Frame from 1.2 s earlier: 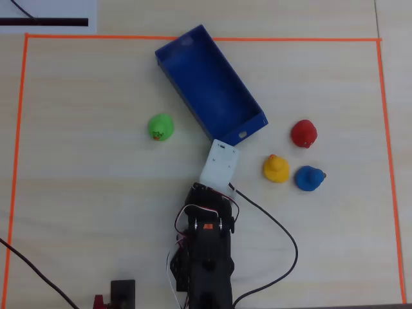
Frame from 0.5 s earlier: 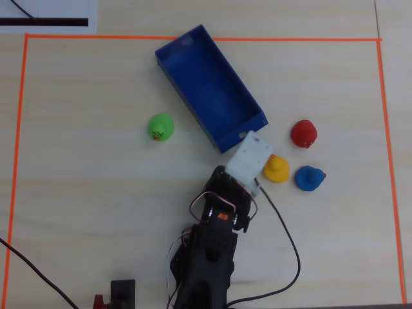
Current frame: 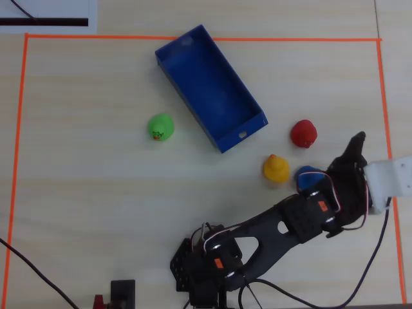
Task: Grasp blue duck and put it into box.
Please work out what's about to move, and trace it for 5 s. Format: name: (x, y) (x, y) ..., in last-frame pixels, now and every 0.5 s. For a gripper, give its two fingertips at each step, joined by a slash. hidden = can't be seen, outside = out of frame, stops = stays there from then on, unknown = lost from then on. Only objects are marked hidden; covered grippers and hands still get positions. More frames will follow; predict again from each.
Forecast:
blue rubber duck: (310, 178) (310, 178) (310, 178) (310, 178) (310, 178) (310, 174) (312, 167) hidden hidden hidden (202, 90)
gripper: (375, 172)/(367, 138) (361, 210)/(353, 169) (331, 204)/(319, 166) (325, 197)/(312, 160) (317, 192)/(303, 156) (324, 187)/(321, 176) (307, 150)/(307, 145) (186, 93)/(183, 89) (213, 80)/(210, 75) (243, 109)/(228, 84) (222, 170)/(222, 170)

